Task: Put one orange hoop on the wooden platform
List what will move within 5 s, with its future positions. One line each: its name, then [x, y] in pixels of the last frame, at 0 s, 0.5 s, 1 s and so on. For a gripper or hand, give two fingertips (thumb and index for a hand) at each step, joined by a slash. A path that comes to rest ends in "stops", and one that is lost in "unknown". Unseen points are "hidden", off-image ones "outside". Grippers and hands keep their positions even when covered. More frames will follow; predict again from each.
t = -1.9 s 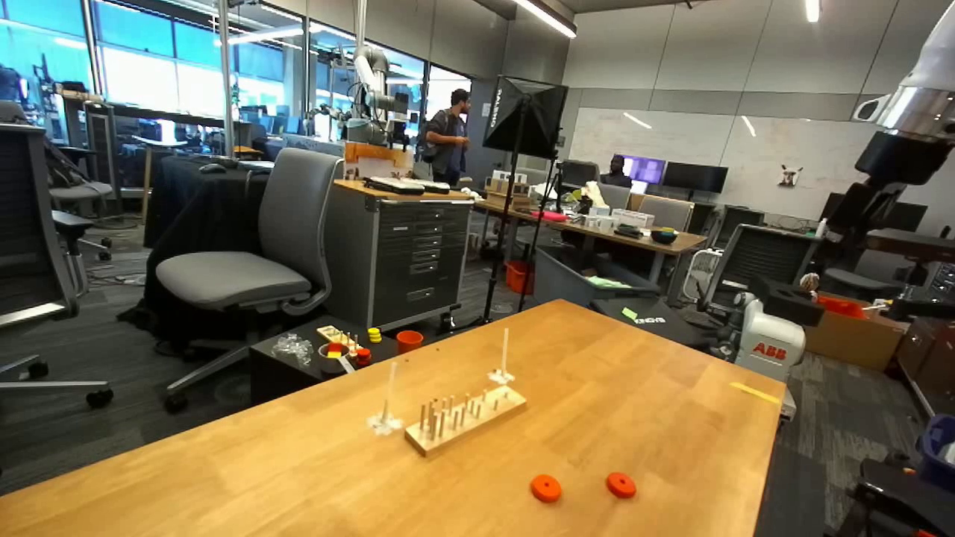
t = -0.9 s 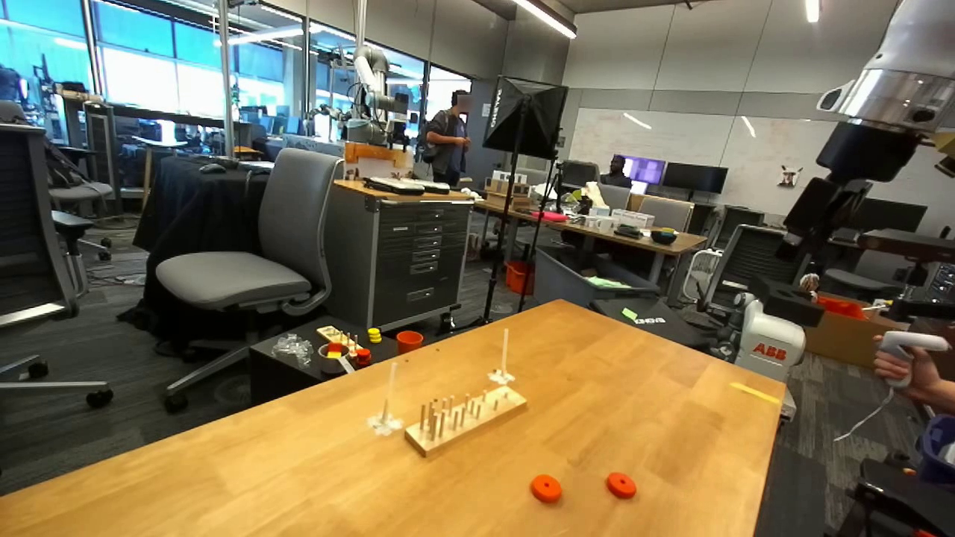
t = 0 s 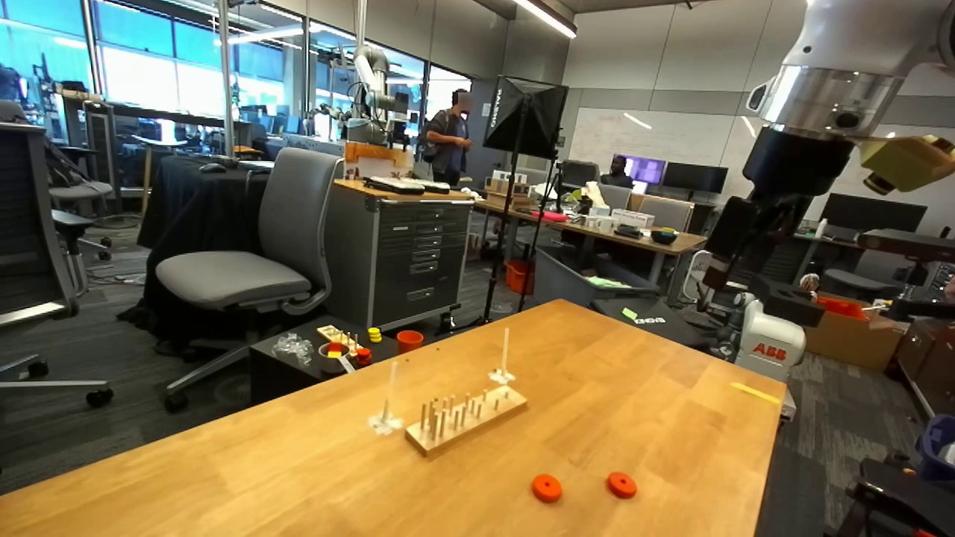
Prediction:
orange hoop: [546, 488] [546, 488] [546, 488] [546, 488] [546, 488] [546, 488] [547, 488] [547, 489] [543, 477] [536, 459] [530, 442]
human hand holding controller: outside outside [949, 331]/[940, 333] outside [948, 324]/[933, 337] outside outside outside outside outside [922, 333]/[898, 328]
gripper: [749, 268]/[713, 284] [706, 331]/[689, 355] [658, 392]/[646, 422] [638, 402]/[621, 431] [601, 447]/[571, 479] [586, 469]/[550, 500] [577, 478]/[543, 508] [560, 487]/[543, 502] [557, 482]/[539, 497] [554, 474]/[536, 487] [539, 444]/[520, 452]

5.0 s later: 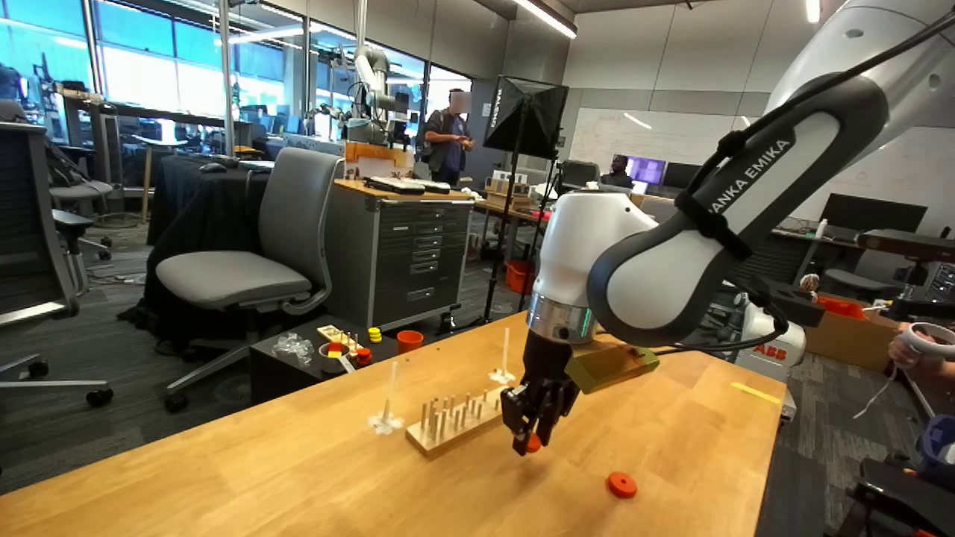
orange hoop: [530, 442] [526, 420] [550, 421] [579, 432] [570, 435] [561, 438] [553, 440] [549, 439] [549, 436] [538, 412] [510, 377]
human hand holding controller: [922, 333]/[898, 328] [916, 337]/[891, 331] [914, 338]/[886, 334] [918, 330]/[889, 328] [915, 328]/[884, 327] [912, 326]/[879, 326] [910, 325]/[876, 325] outside outside [947, 341]/[927, 338] [940, 359]/[915, 354]
gripper: [539, 444]/[520, 452] [532, 420]/[511, 426] [564, 421]/[544, 432] [601, 427]/[588, 448] [624, 418]/[622, 445] [578, 432]/[570, 456] [556, 433]/[547, 453] [553, 435]/[543, 454] [554, 435]/[544, 454] [547, 407]/[541, 429] [513, 371]/[501, 384]

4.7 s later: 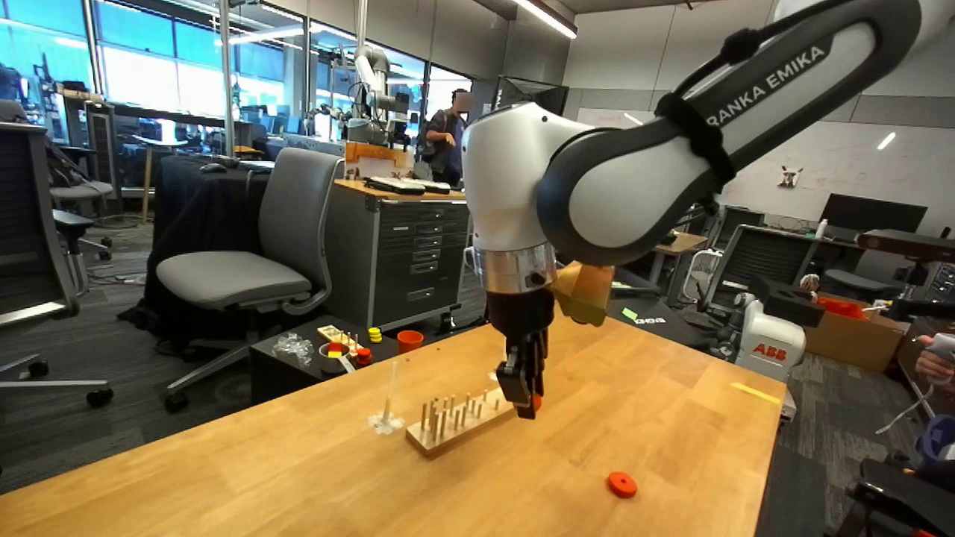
orange hoop: [530, 401] [500, 365] [516, 365] [519, 365] [516, 364] [513, 366] [510, 368] [507, 371] [503, 379] [500, 386] [498, 390]
human hand holding controller: [945, 345]/[919, 339] [938, 366]/[912, 361] [945, 359]/[921, 358] [945, 357]/[921, 356] [943, 358]/[918, 355] [942, 365]/[916, 362] [942, 376]/[915, 374] [942, 387]/[914, 385] [942, 394]/[914, 391] [945, 399]/[916, 395] [947, 403]/[917, 399]
gripper: [534, 394]/[527, 414] [508, 363]/[494, 374] [519, 361]/[506, 373] [521, 367]/[511, 384] [520, 364]/[511, 382] [510, 348]/[503, 368] [510, 364]/[503, 383] [511, 364]/[503, 381] [508, 374]/[500, 390] [506, 379]/[498, 396] [505, 383]/[496, 400]

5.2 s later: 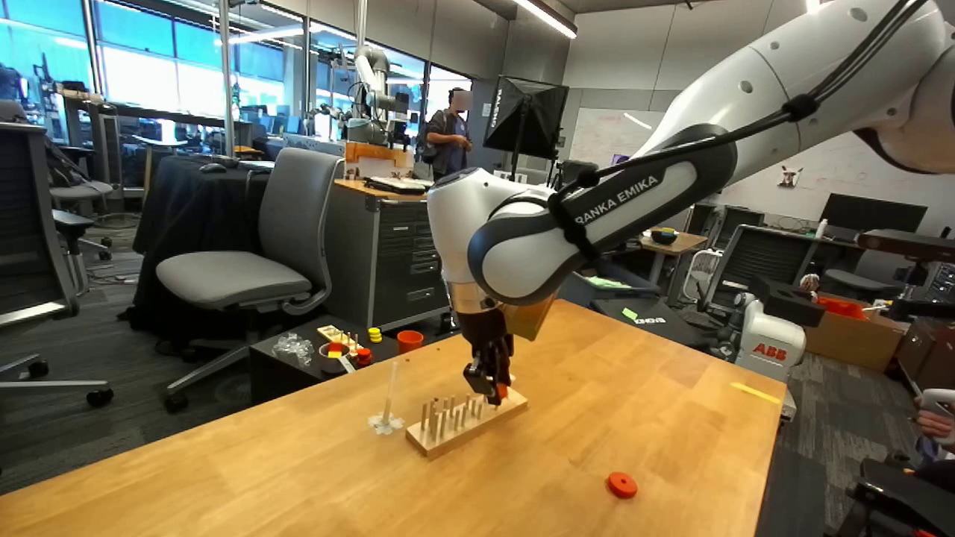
orange hoop: [497, 391] [496, 393] [496, 395] [495, 395] [497, 394] [500, 394] [510, 394] [516, 396] [519, 392] [521, 387] [529, 390]
wooden platform with pegs: [466, 419] [466, 419] [466, 419] [467, 419] [470, 418] [474, 416] [483, 416] [490, 418] stops
human hand holding controller: [948, 404]/[918, 400] [949, 406]/[922, 403] [952, 407]/[927, 405] [952, 404]/[931, 400] [953, 392]/[945, 391] outside outside outside outside outside outside
gripper: [504, 384]/[495, 401] [502, 387]/[493, 404] [500, 389]/[492, 406] [501, 389]/[493, 406] [503, 387]/[494, 404] [505, 387]/[496, 404] [515, 388]/[506, 405] [523, 391]/[514, 408] [527, 392]/[518, 409] [527, 383]/[518, 399] [536, 385]/[527, 401]

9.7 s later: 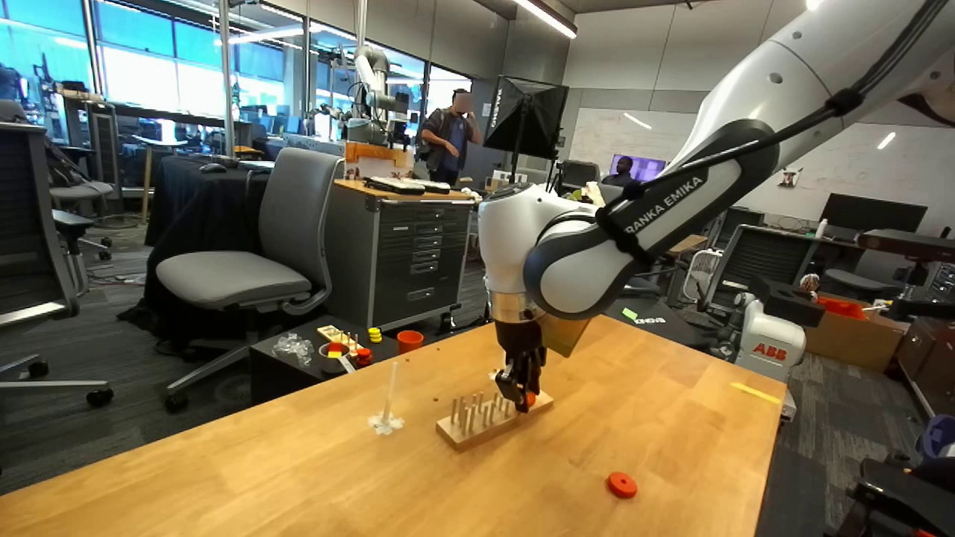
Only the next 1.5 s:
gripper: [532, 393]/[522, 409] [534, 386]/[519, 411] [530, 368]/[508, 401] [526, 331]/[504, 366]

